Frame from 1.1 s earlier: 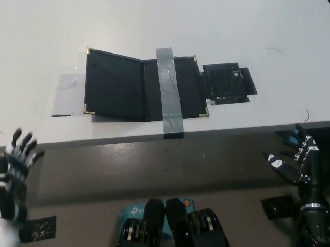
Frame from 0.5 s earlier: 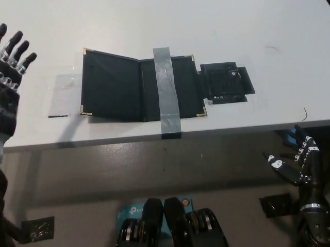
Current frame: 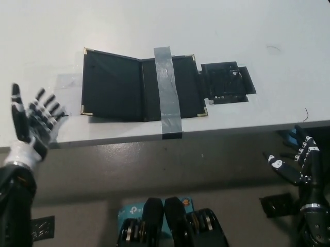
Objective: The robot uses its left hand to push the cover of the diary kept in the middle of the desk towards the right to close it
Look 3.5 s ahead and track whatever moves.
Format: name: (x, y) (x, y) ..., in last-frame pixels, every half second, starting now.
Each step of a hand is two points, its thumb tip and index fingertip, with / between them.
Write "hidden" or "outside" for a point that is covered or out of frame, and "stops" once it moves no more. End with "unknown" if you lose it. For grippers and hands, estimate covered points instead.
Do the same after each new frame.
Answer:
black diary with gold corners: (144, 86) (145, 86) (147, 86) (172, 84) stops
left hand: (15, 85)/(43, 90) (40, 88)/(67, 95) (66, 83)/(89, 100) (171, 39)/(188, 50) (237, 75)/(230, 75) (228, 121)/(214, 91) (211, 134)/(206, 81) (83, 172)/(76, 143)

